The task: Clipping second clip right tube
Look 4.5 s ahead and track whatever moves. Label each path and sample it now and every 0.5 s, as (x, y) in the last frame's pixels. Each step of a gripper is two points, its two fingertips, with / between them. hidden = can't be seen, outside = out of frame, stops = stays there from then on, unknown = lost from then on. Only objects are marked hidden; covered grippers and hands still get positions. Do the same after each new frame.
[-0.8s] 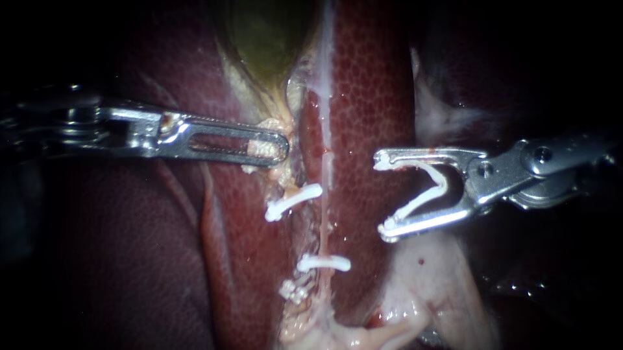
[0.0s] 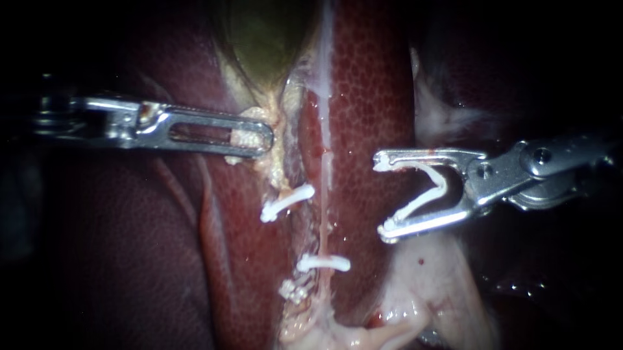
white open surgical clip: (414, 191) (407, 194) (399, 198) (386, 211) (365, 233) (347, 241) (329, 247) (320, 249) (316, 252) (316, 254)
gallbladder neck tissue: (261, 136) (247, 128) (232, 120) (224, 115) stops
white closed surgical clip: (286, 202) (267, 198) (247, 194) (236, 192) stops
left gripper: (274, 137)/(272, 143) (250, 123)/(247, 128) (226, 108)/(223, 114) (211, 99)/(208, 105) stops
right gripper: (375, 160)/(380, 235) (370, 164)/(373, 236) (364, 168)/(367, 237) (354, 182)/(355, 246) (337, 209)/(336, 264) (319, 219)/(320, 269) (302, 227)/(302, 273) (292, 239)/(293, 268) (287, 253)/(290, 263) (287, 254)/(290, 262)

